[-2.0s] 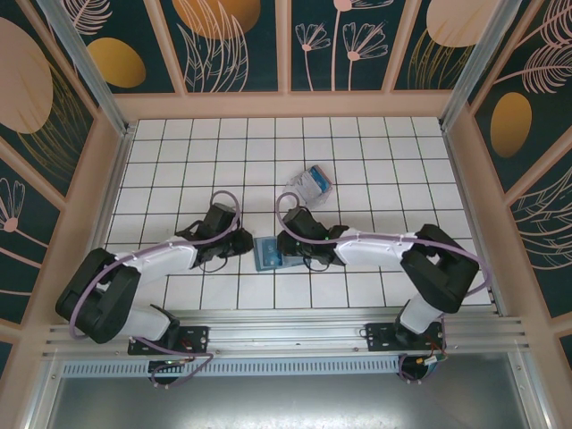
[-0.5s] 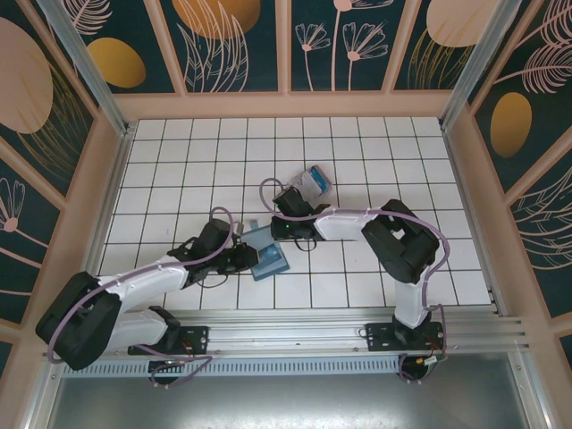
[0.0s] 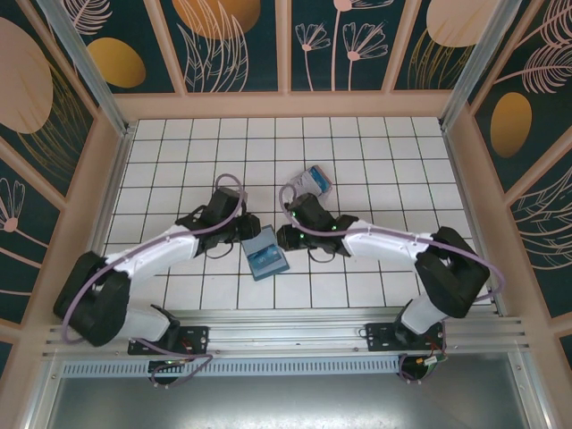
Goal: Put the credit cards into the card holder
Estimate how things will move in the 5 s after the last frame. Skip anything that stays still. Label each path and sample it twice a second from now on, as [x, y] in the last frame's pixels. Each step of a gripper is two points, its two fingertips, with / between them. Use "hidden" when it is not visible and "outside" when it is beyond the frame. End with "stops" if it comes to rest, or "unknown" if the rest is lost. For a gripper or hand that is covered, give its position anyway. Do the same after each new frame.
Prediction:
blue card holder wallet: [265, 253] [264, 250] [262, 241] stops
robot's left gripper: [252, 227]/[258, 226] [248, 222]/[254, 222] [242, 234]/[244, 233] [241, 244]/[244, 243] [241, 225]/[247, 224] [262, 193]/[272, 191] [279, 181]/[289, 179] [279, 187]/[289, 186] stops
robot's right gripper: [280, 238]/[284, 238] [276, 277]/[280, 277] [287, 254]/[291, 255] [291, 236]/[294, 236] [309, 200]/[318, 201] [323, 179]/[338, 181] [319, 179]/[334, 180] [318, 179]/[334, 180] [320, 177]/[333, 177] stops

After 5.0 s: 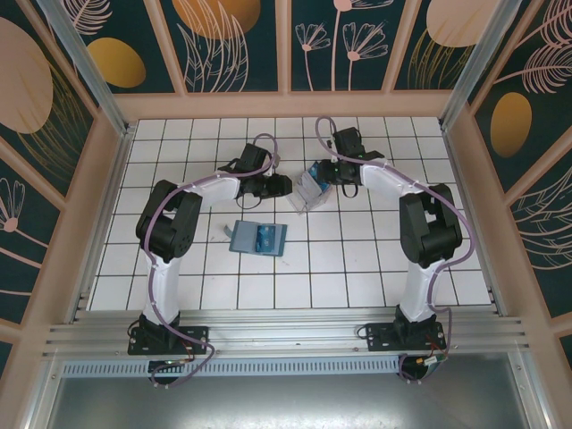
blue credit card: [319, 177] [318, 179] [319, 180] [320, 179] [322, 178] [322, 176] [323, 174] [321, 163] [301, 203] [264, 236] [265, 238]
robot's left gripper: [280, 191]/[290, 189] [280, 190]/[290, 188] [280, 190]/[290, 188] [282, 191]/[292, 189] [282, 190]/[292, 188] [282, 190]/[292, 188] [282, 190]/[292, 188] [281, 192]/[291, 190] [244, 192]/[256, 189] [218, 229]/[229, 226] [223, 234]/[231, 232]
robot's right gripper: [322, 175]/[332, 175] [320, 173]/[332, 173] [317, 178]/[331, 178] [319, 177]/[331, 177] [321, 176]/[332, 176] [325, 173]/[330, 172] [325, 171]/[326, 171] [323, 161]/[324, 161] [307, 199]/[308, 200] [267, 235]/[267, 235] [274, 235]/[274, 235]

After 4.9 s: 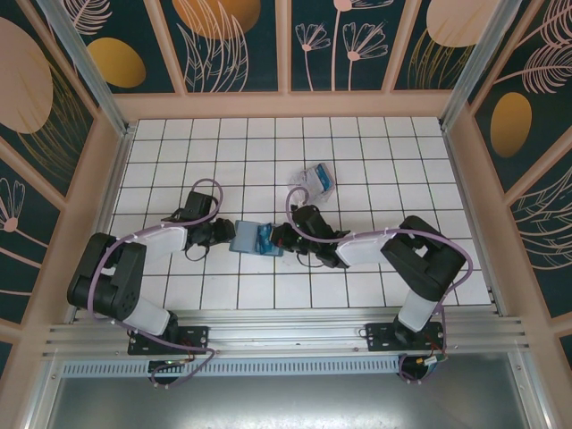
blue credit card: [265, 239] [264, 238] [265, 236] [263, 237] [260, 233] [256, 235] [258, 238] [257, 241] [249, 240] [250, 237] [247, 228]
robot's left gripper: [223, 235]/[232, 232] [226, 234]/[230, 233] [229, 235]/[232, 234] [232, 239]/[235, 238] [233, 242]/[236, 241] [233, 242]/[236, 241] [233, 242]/[236, 241] [233, 242]/[236, 241] [233, 243]/[236, 242] [234, 239]/[235, 239] [236, 229]/[237, 229]
robot's right gripper: [272, 235]/[273, 236] [270, 235]/[270, 235] [271, 232]/[271, 232] [268, 233]/[269, 233] [262, 231]/[263, 231] [263, 236]/[263, 236] [265, 238]/[266, 238] [265, 241]/[266, 241] [255, 239]/[256, 239] [256, 236]/[263, 237] [253, 237]/[269, 239]

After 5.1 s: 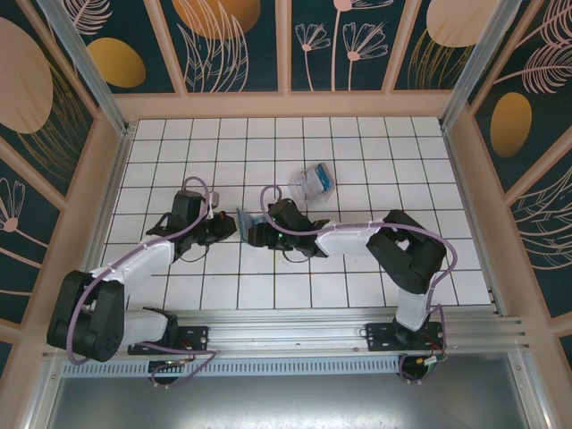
robot's left gripper: [236, 226]/[236, 226] [237, 227]/[237, 227] [237, 228]/[237, 227] [237, 228]/[237, 228] [236, 229]/[237, 229] [236, 232]/[237, 231] [231, 242]/[235, 240] [223, 225]/[234, 221] [243, 187]/[254, 183] [283, 179]/[293, 176] [287, 188]/[298, 186]
robot's right gripper: [251, 237]/[267, 239] [252, 230]/[267, 232] [246, 230]/[261, 232] [247, 232]/[261, 234] [250, 230]/[267, 231] [260, 226]/[278, 226] [273, 215]/[291, 215] [307, 182]/[326, 185] [327, 178]/[346, 180] [323, 178]/[342, 179] [324, 175]/[342, 176]

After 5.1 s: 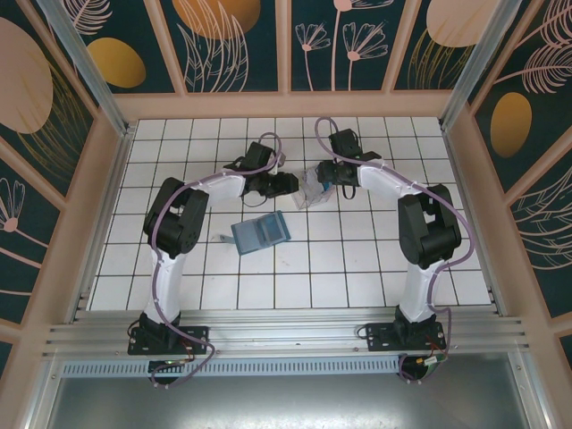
blue credit card: [323, 178] [323, 178] [324, 178] [325, 178] [325, 177] [325, 176] [326, 175] [321, 179] [315, 184] [309, 189] [272, 229]
robot's left gripper: [286, 190]/[297, 188] [287, 192]/[298, 189] [287, 189]/[298, 186] [289, 189]/[299, 185] [290, 189]/[300, 186] [290, 189]/[300, 186] [291, 189]/[301, 186] [291, 189]/[301, 186] [291, 189]/[301, 186] [279, 178]/[292, 175] [230, 228]/[243, 224]
robot's right gripper: [325, 175]/[342, 176] [324, 176]/[342, 177] [324, 177]/[341, 178] [324, 177]/[342, 178] [327, 177]/[343, 178] [329, 176]/[344, 177] [332, 175]/[338, 175] [332, 175]/[333, 175] [332, 169]/[333, 169] [313, 188]/[314, 188] [277, 229]/[277, 229]

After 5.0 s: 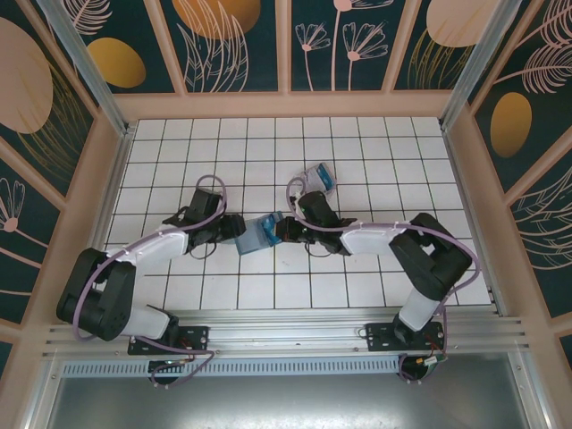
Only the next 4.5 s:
blue credit card: [272, 229] [266, 231] [262, 230] [260, 231] [259, 232] [260, 233] [257, 233] stops
robot's left gripper: [229, 229]/[242, 225] [224, 243]/[233, 241] [225, 241]/[234, 239] [226, 240]/[234, 237] [227, 239]/[234, 237] [228, 239]/[234, 237] [229, 239]/[235, 237] [227, 239]/[238, 236] [233, 196]/[243, 194] [234, 231]/[236, 231]
robot's right gripper: [276, 229]/[277, 230] [270, 232]/[271, 232] [266, 230]/[267, 230] [260, 230]/[260, 230] [261, 232]/[271, 232] [265, 225]/[275, 225] [256, 230]/[266, 230] [254, 232]/[264, 231] [276, 242]/[284, 241] [278, 245]/[284, 245]

